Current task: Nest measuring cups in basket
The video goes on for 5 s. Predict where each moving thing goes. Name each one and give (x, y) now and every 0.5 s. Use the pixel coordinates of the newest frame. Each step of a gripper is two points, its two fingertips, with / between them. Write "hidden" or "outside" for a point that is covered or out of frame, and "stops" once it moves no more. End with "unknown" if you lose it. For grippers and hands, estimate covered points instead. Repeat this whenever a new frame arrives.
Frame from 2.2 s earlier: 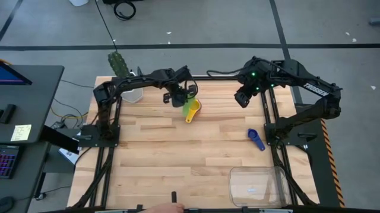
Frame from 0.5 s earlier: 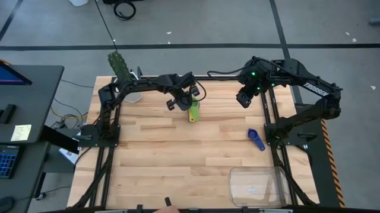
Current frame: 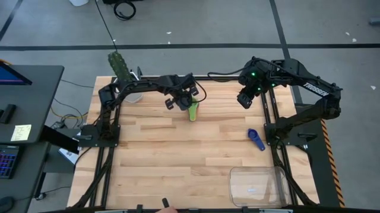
blue measuring cup: (255, 138) (255, 138) (255, 138) (255, 138) (255, 138) (255, 138) (255, 138) (256, 139) (246, 138) (228, 129) (210, 111)
robot's left gripper: (188, 102)/(186, 103) (185, 104)/(184, 105) (186, 100)/(185, 101) (185, 89)/(185, 90) (181, 93)/(181, 95) (173, 96)/(173, 98) (172, 94)/(173, 96) (173, 94)/(174, 96) (173, 94)/(174, 96) (161, 88)/(161, 89) (159, 92)/(160, 93)
robot's right gripper: (237, 98)/(239, 94) (237, 98)/(239, 95) (237, 98)/(239, 95) (244, 105)/(246, 102) (250, 120)/(251, 117) (254, 131)/(256, 128) (254, 133)/(256, 130) (251, 135)/(253, 131) (245, 134)/(246, 134) (232, 122)/(232, 121) (214, 102)/(214, 102)

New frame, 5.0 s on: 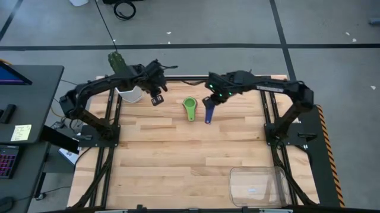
blue measuring cup: (210, 111) (199, 109) (191, 107) stops
robot's left gripper: (159, 92)/(160, 93) (164, 98)/(165, 100) (163, 98)/(164, 100) (163, 98)/(164, 100) (163, 98)/(164, 100) (163, 98)/(163, 100) (166, 103)/(166, 105) stops
robot's right gripper: (214, 102)/(214, 102) (199, 95)/(199, 95) (193, 100)/(193, 99) (193, 100)/(194, 100) (192, 100)/(193, 99) (195, 105)/(196, 105) (216, 105)/(216, 105) (214, 107)/(214, 103) (213, 114)/(212, 107) (208, 113)/(207, 107) (204, 112)/(203, 105)

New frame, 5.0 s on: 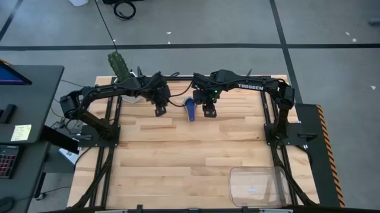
robot's left gripper: (167, 104)/(167, 106) (172, 100)/(173, 101) (177, 95)/(177, 97) (178, 94)/(178, 96) stops
robot's right gripper: (204, 112)/(203, 105) (202, 112)/(202, 106) (198, 113)/(198, 107) (199, 118)/(198, 110) (199, 120)/(196, 108) (196, 117)/(193, 106) (200, 117)/(194, 107) (197, 112)/(191, 102) stops

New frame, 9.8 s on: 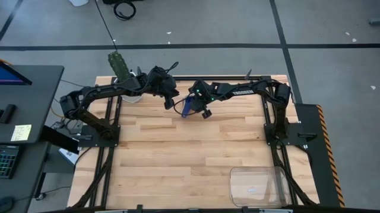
blue measuring cup: (188, 106) (188, 105) (189, 106) (191, 107) (191, 110) (194, 110) (198, 110) (202, 112) (208, 114) (220, 121) (230, 132)
orange measuring cup: (190, 106) (191, 106) (192, 106) (194, 107) (195, 109) hidden hidden hidden hidden (230, 125) (237, 134)
robot's left gripper: (179, 93)/(180, 95) (179, 93)/(180, 95) (179, 93)/(180, 95) (179, 93)/(180, 95) (179, 93)/(180, 95) (179, 93)/(180, 95) (179, 93)/(180, 95) (181, 105)/(181, 107) (180, 112)/(180, 114) (180, 120)/(179, 122) (180, 126)/(179, 128)
robot's right gripper: (192, 109)/(190, 105) (192, 108)/(190, 105) (193, 110)/(192, 106) (195, 110)/(194, 107) (195, 113)/(194, 110) (197, 112)/(196, 109) (202, 110)/(200, 107) (207, 114)/(206, 110) (211, 117)/(211, 113) (228, 125)/(229, 121) (239, 139)/(239, 135)

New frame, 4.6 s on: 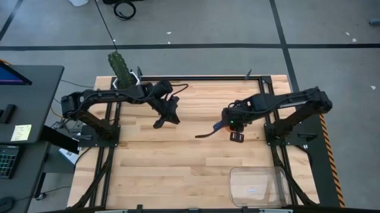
blue measuring cup: (223, 122) (232, 134) (239, 144) (243, 151) (249, 166) (251, 178) (248, 183) (245, 185) (245, 185) hidden hidden
orange measuring cup: (230, 125) (239, 136) (247, 147) (253, 155) (261, 169) (262, 182) (259, 188) hidden hidden hidden hidden
robot's right gripper: (230, 127)/(231, 123) (241, 141)/(242, 137) (247, 149)/(247, 145) (253, 157)/(253, 153) (258, 174)/(259, 170) (259, 187)/(261, 183) (256, 190)/(257, 186) (252, 191)/(253, 187) (251, 189)/(253, 185) (251, 190)/(252, 186) (253, 192)/(254, 187)

